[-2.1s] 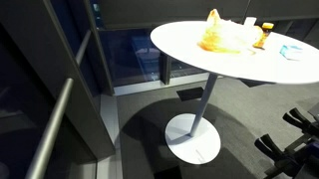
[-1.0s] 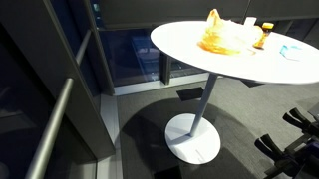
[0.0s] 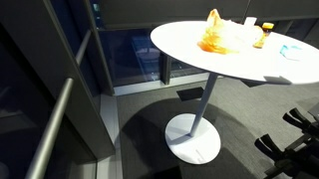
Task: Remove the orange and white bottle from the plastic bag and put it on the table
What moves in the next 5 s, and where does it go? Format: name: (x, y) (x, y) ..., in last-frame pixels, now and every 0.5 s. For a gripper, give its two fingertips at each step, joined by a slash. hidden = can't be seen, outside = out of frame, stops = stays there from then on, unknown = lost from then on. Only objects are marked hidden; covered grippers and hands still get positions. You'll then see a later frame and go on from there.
orange and white bottle: hidden hidden hidden hidden hidden hidden hidden (220, 31) (221, 27) (226, 12) hidden
black robot gripper: outside outside outside (240, 7)/(257, 7) (232, 15)/(249, 16) (222, 23)/(239, 25) (216, 22)/(232, 25) (216, 20)/(228, 23) (219, 15)/(227, 18) (225, 0)/(234, 2) outside

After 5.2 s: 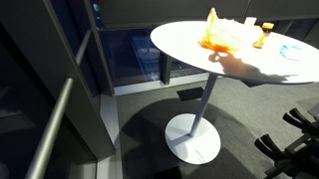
orange and white bottle: hidden (237, 0) (233, 3) (228, 20) (225, 32) (223, 42) (222, 45) stops
black robot gripper: outside outside outside (226, 12)/(233, 10) (224, 22)/(231, 20) (222, 32)/(230, 30) (228, 30)/(239, 26) (238, 25)/(253, 19) outside outside outside

